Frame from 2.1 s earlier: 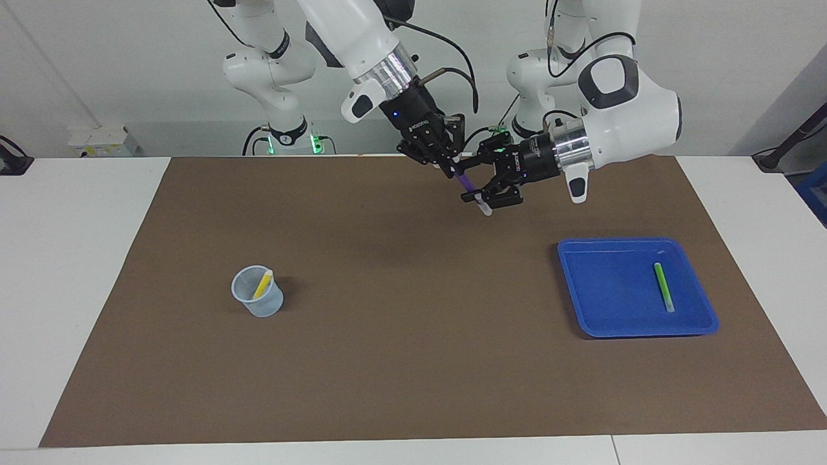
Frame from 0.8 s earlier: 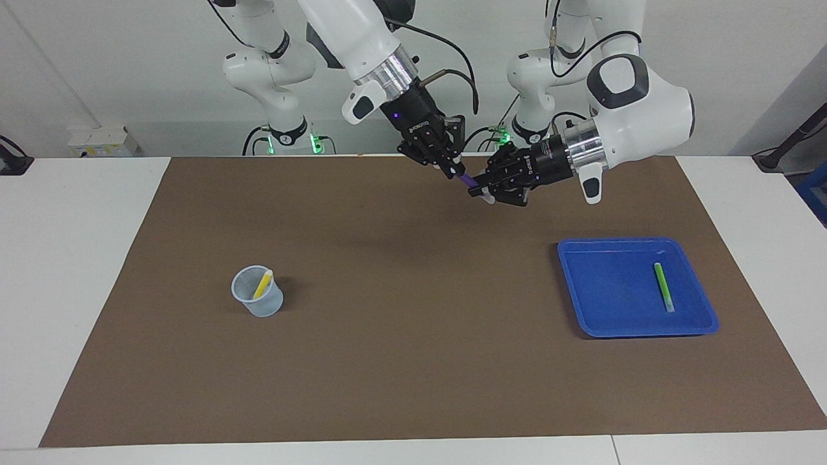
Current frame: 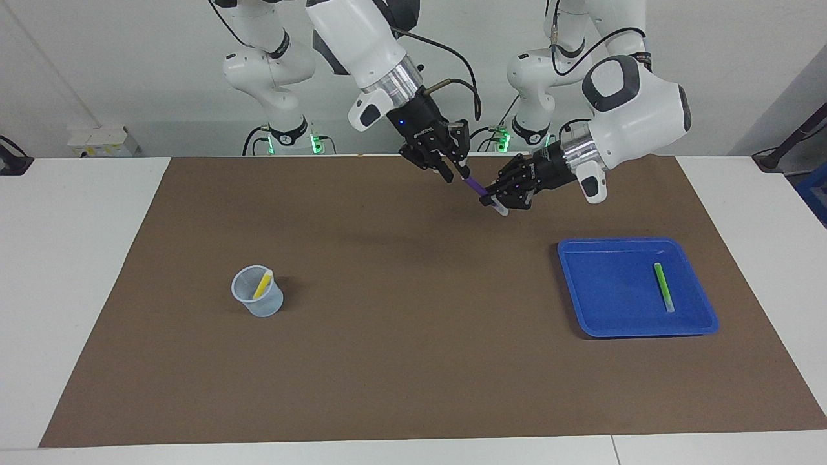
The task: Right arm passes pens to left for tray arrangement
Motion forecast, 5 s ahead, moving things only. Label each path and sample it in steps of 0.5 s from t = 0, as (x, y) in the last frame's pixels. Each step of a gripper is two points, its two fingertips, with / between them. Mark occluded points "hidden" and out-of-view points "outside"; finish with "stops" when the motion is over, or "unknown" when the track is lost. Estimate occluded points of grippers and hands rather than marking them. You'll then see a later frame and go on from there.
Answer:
purple pen: (486, 195) (506, 206) (568, 220) (596, 235) (619, 256) (629, 273) stops
robot's left gripper: (496, 211)/(497, 206) (517, 216)/(520, 213) (565, 226)/(571, 225) (591, 239)/(598, 239) (617, 261)/(624, 261) (628, 279)/(635, 280) stops
robot's right gripper: (439, 180)/(465, 172) (392, 194)/(433, 184) (303, 230)/(345, 222) (248, 252)/(291, 247) (256, 262)/(286, 258) (261, 272)/(286, 268) (263, 279)/(286, 275) (265, 279)/(285, 275) (265, 279)/(276, 277) (264, 279)/(272, 277) (262, 276)/(270, 274)

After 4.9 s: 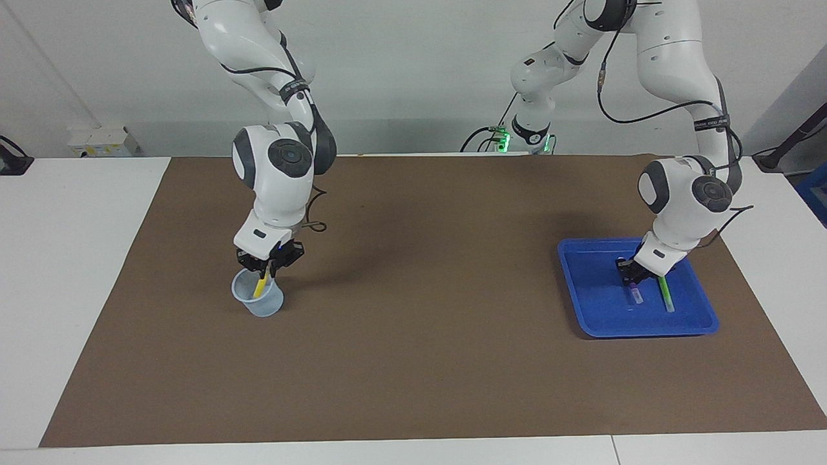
yellow pen: (260, 287) (249, 279) (244, 261) (267, 245) (301, 238) (345, 235) (398, 234) (410, 234) (428, 232) (442, 233) (443, 236)
robot's left gripper: (628, 284)/(636, 283) (623, 284)/(635, 283) (617, 287)/(648, 285) (617, 288)/(652, 286) (622, 288)/(658, 286) (609, 284)/(641, 280) (579, 270)/(601, 261) (539, 262)/(548, 241) (496, 255)/(497, 227) (472, 247)/(469, 218) (453, 249)/(448, 219)
robot's right gripper: (263, 276)/(271, 275) (240, 266)/(249, 264) (220, 242)/(229, 239) (259, 230)/(268, 226) (297, 225)/(306, 223) (339, 223)/(346, 222) (380, 222)/(386, 222) (391, 221)/(397, 222) (408, 219)/(415, 219) (423, 221)/(430, 221) (426, 219)/(433, 220)

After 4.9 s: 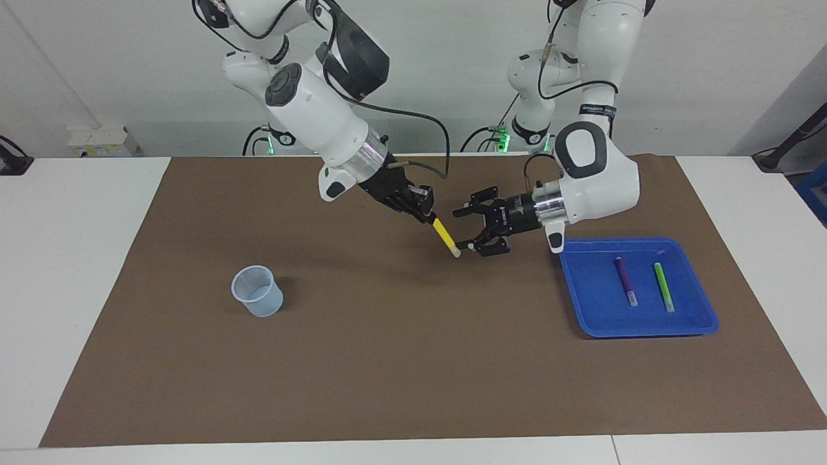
yellow pen: (443, 234) (441, 242) (441, 244) (441, 244) (441, 244) (446, 243) (450, 242) (450, 240) (462, 240) (502, 247) (556, 259)
robot's left gripper: (459, 248)/(455, 219) (451, 250)/(445, 219) (485, 250)/(477, 218) (461, 239)/(462, 221) (463, 243)/(464, 228) (452, 246)/(451, 231) (444, 246)/(443, 236) (447, 245)/(447, 241) (452, 246)/(452, 242) (480, 254)/(481, 251) (554, 265)/(558, 263)
robot's right gripper: (426, 219)/(433, 220) (430, 217)/(436, 218) (430, 217)/(437, 218) (430, 217)/(437, 218) (430, 217)/(437, 218) (434, 216)/(441, 217) (438, 214)/(445, 214) (438, 215)/(445, 215) (440, 215)/(447, 216) (413, 219)/(445, 220) (348, 234)/(388, 229)

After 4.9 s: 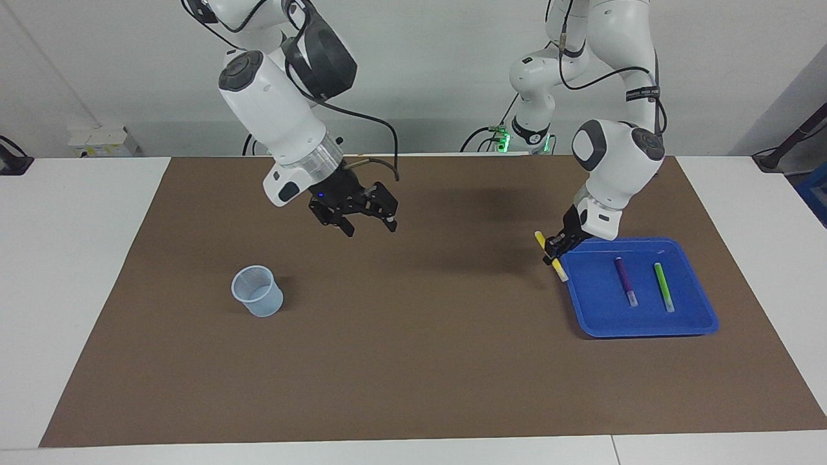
yellow pen: (552, 257) (582, 270) (598, 283) (602, 291) (599, 289) (595, 287) stops
robot's left gripper: (544, 264)/(548, 262) (579, 274)/(585, 273) (594, 291)/(600, 290) (600, 295)/(606, 295) (593, 292)/(599, 292) (587, 291)/(605, 291) (584, 290)/(611, 290) (592, 292)/(626, 291) (601, 290)/(637, 288) (610, 283)/(649, 282) (615, 261)/(657, 260)
robot's right gripper: (359, 232)/(398, 227) (291, 237)/(336, 233) (249, 234)/(297, 232) (205, 237)/(256, 233) (205, 232)/(257, 229) (163, 216)/(213, 218) (168, 217)/(218, 218) (185, 206)/(235, 204) (172, 204)/(222, 204) stops

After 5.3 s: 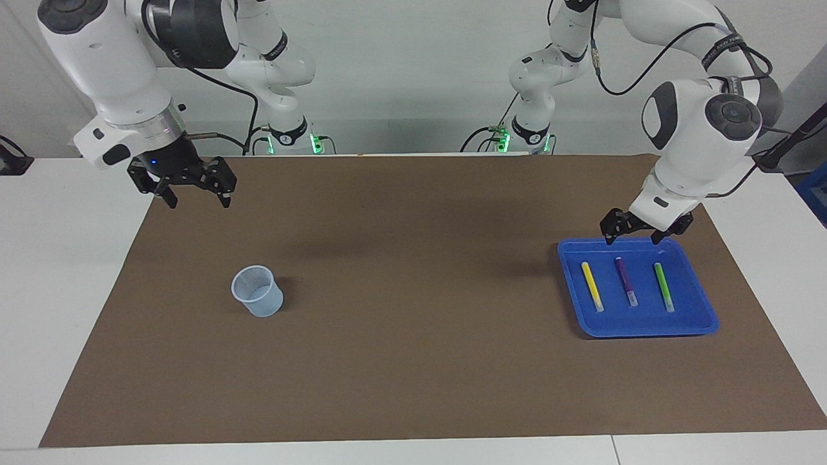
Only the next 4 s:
robot's left gripper: (612, 238)/(655, 236) (611, 234)/(655, 232) (612, 217)/(657, 215) (614, 218)/(659, 215) (620, 213)/(666, 209) (603, 207)/(650, 204) (604, 204)/(652, 201) (605, 204)/(652, 201) (610, 208)/(658, 205)

